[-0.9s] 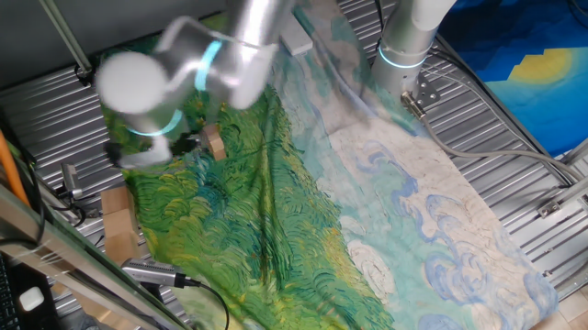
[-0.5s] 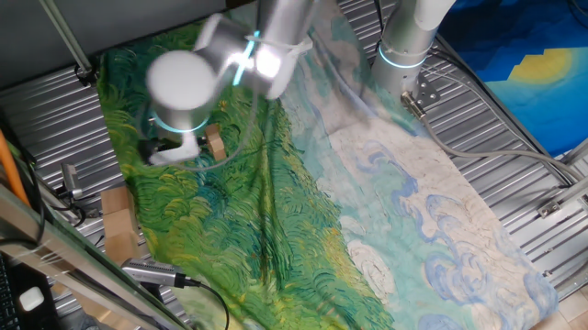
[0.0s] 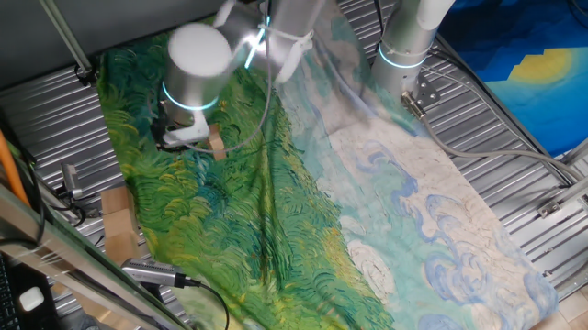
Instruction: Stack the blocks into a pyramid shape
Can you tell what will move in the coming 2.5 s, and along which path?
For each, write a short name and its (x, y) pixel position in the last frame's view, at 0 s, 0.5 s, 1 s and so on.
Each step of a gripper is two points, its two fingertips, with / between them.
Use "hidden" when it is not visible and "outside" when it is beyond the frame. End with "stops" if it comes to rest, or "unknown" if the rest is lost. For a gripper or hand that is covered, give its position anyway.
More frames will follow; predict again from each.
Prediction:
gripper: (178, 152)/(178, 152) (179, 152)/(179, 152) (179, 148)/(179, 148) (179, 140)/(179, 140) (179, 136)/(179, 136) (180, 135)/(180, 135)

